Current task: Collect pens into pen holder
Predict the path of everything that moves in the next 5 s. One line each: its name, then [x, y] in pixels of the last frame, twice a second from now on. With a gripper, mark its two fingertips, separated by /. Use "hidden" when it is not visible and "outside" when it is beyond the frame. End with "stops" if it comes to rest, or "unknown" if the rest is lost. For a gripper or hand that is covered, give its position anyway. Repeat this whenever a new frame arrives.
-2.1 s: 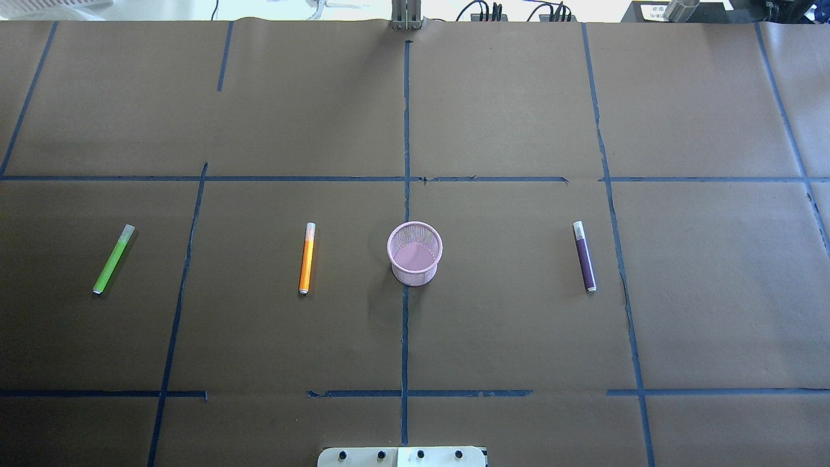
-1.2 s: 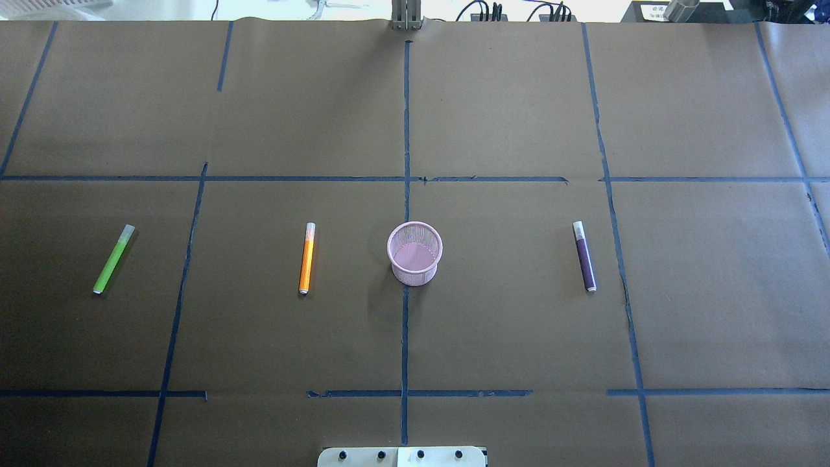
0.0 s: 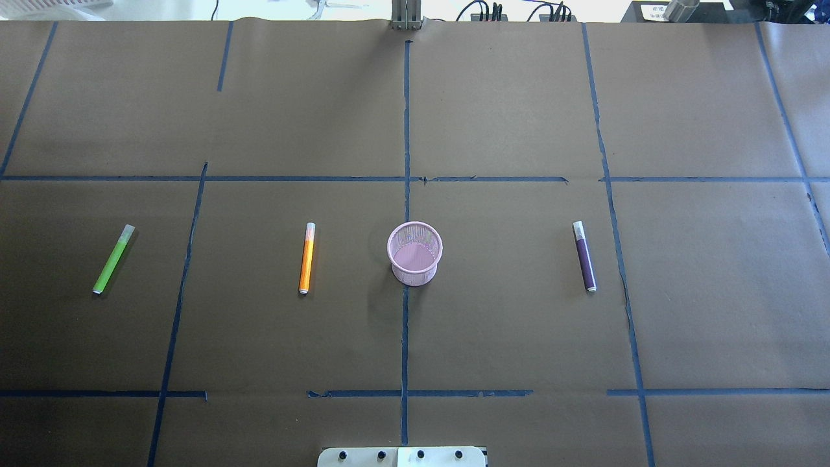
green pen: [113, 259] [113, 259] [113, 259] [113, 259] [113, 259] [113, 259] [113, 259] [113, 259] [113, 259] [112, 258] [153, 231]
robot's left gripper: outside outside/[1, 235] [44, 217]/[83, 236] [85, 236]/[123, 251] [93, 241]/[123, 254] [99, 245]/[127, 257] [101, 248]/[128, 259] [103, 250]/[127, 260] [105, 251]/[125, 260] [113, 254]/[120, 257] [146, 232]/[153, 235]

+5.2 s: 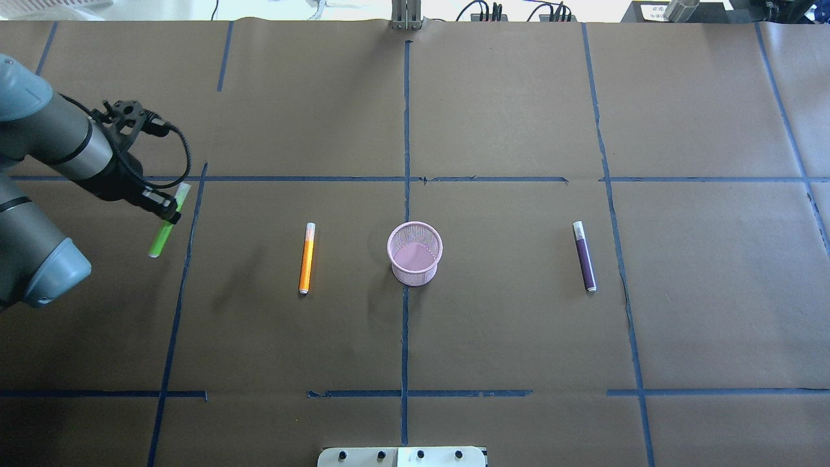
green pen: [169, 221] [265, 214] [351, 217] [394, 218] [410, 209] [414, 231] [415, 243] stops
robot's left gripper: [174, 217]/[181, 220] [277, 204]/[285, 207] [351, 212]/[360, 215] [394, 214]/[403, 216] [404, 203]/[414, 204] [407, 218]/[429, 221] [391, 219]/[444, 227] [380, 217]/[433, 227] [312, 209]/[365, 224] [271, 217]/[326, 232] [247, 216]/[302, 234]

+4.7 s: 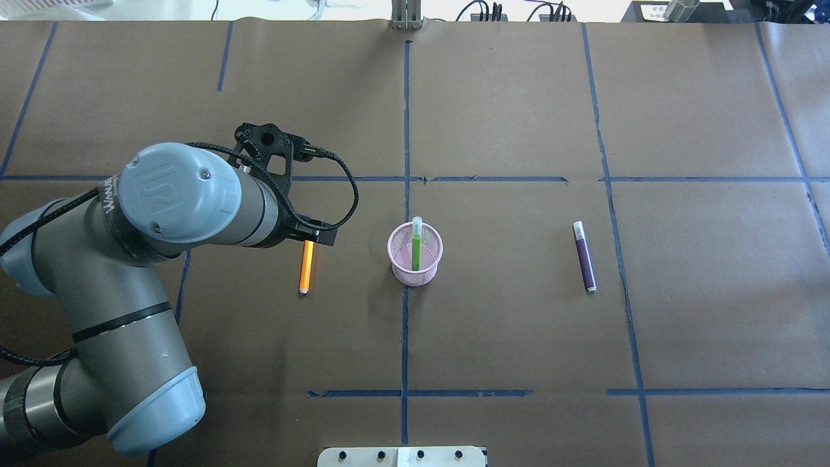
yellow pen: hidden hidden hidden hidden hidden hidden hidden [556, 169] [481, 180] [436, 202] [432, 222]
robot's left gripper: [265, 218]/[320, 233] [237, 215]/[292, 235] [227, 215]/[283, 235] [226, 215]/[282, 235] [224, 214]/[280, 235] [217, 217]/[273, 237] [211, 224]/[267, 244] [211, 233]/[266, 253] stops
robot's right gripper: outside outside outside outside outside [828, 213]/outside [721, 185]/[729, 184] [581, 168]/[589, 169] [477, 180]/[485, 180] [430, 205]/[439, 206] [428, 222]/[438, 223]

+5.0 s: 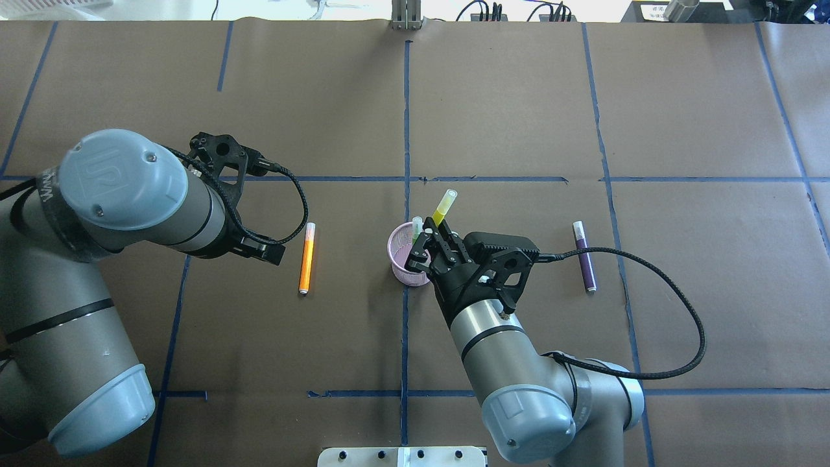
yellow pen: [432, 223] [429, 239] [427, 254] stops
robot's left gripper: [212, 235]/[268, 254] [213, 235]/[269, 254] [214, 236]/[269, 255] [217, 238]/[272, 256] [236, 257]/[288, 268] [260, 254]/[308, 259] [269, 251]/[314, 255] [280, 249]/[322, 253] [288, 251]/[322, 254] [296, 249]/[326, 252] [306, 251]/[318, 252]
robot's right gripper: [428, 222]/[438, 223] [427, 220]/[436, 222] [419, 220]/[438, 223] [406, 215]/[457, 225] [424, 207]/[474, 218] [466, 204]/[516, 212] [523, 192]/[576, 195] [593, 191]/[647, 187] [628, 199]/[682, 193] [655, 206]/[709, 198] [658, 207]/[711, 198]

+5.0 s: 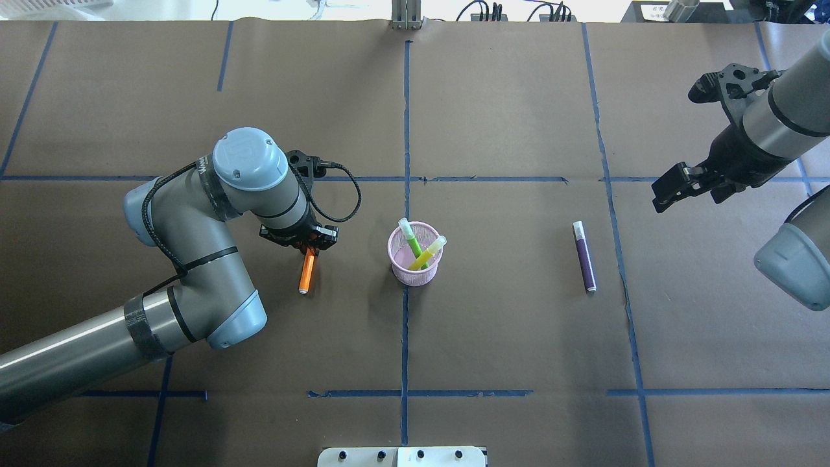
orange pen: [309, 258] [321, 252] [353, 210] [388, 203] [402, 211] [399, 219] [401, 226] [410, 243] stops
robot's left gripper: [306, 251]/[318, 252] [320, 244]/[329, 245] [352, 203]/[362, 203] [390, 194]/[400, 194] [395, 201]/[405, 201] [392, 210]/[402, 210] [390, 214]/[401, 214] [369, 219]/[419, 218] [378, 209]/[430, 212] [323, 199]/[372, 209] [241, 186]/[293, 203]
robot's right gripper: [658, 207]/[711, 198] [660, 207]/[713, 198] [659, 206]/[713, 198] [658, 206]/[711, 197] [657, 205]/[711, 196] [658, 204]/[711, 195] [658, 205]/[711, 196] [657, 206]/[710, 197] [631, 213]/[682, 205] [602, 227]/[652, 221] [563, 238]/[610, 235]

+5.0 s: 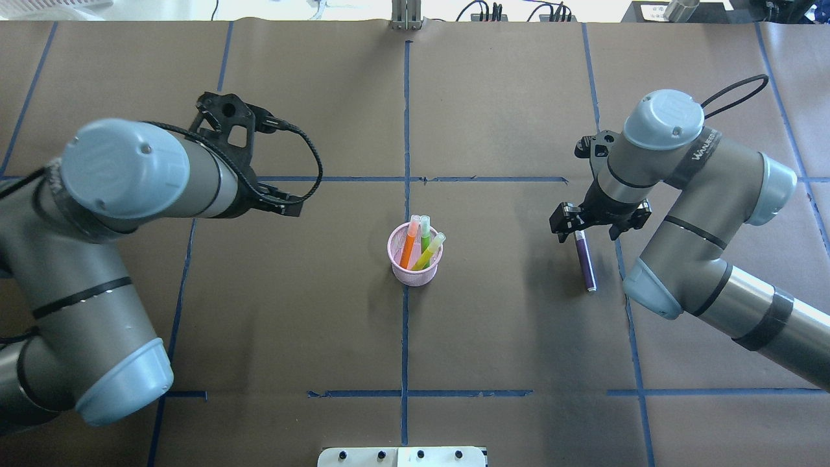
purple pen: [585, 256] [585, 256] [585, 256] [585, 256] [585, 256] [582, 255] [563, 250] [545, 245] [497, 231] [439, 213] [428, 220]
robot's left gripper: [238, 187]/[290, 203] [199, 191]/[253, 211] [197, 191]/[251, 212] [198, 191]/[251, 212] [197, 192]/[251, 212] [197, 192]/[251, 213] [197, 192]/[251, 213] [189, 195]/[242, 217] [153, 198]/[202, 225] [123, 199]/[170, 227] [122, 200]/[169, 229]
robot's right gripper: [562, 238]/[609, 235] [556, 236]/[597, 237] [565, 238]/[596, 240] [569, 241]/[597, 243] [567, 246]/[594, 247] [568, 250]/[592, 251] [575, 251]/[583, 251] [550, 241]/[559, 242] [478, 221]/[487, 223] [436, 208]/[446, 210] [426, 214]/[436, 216]

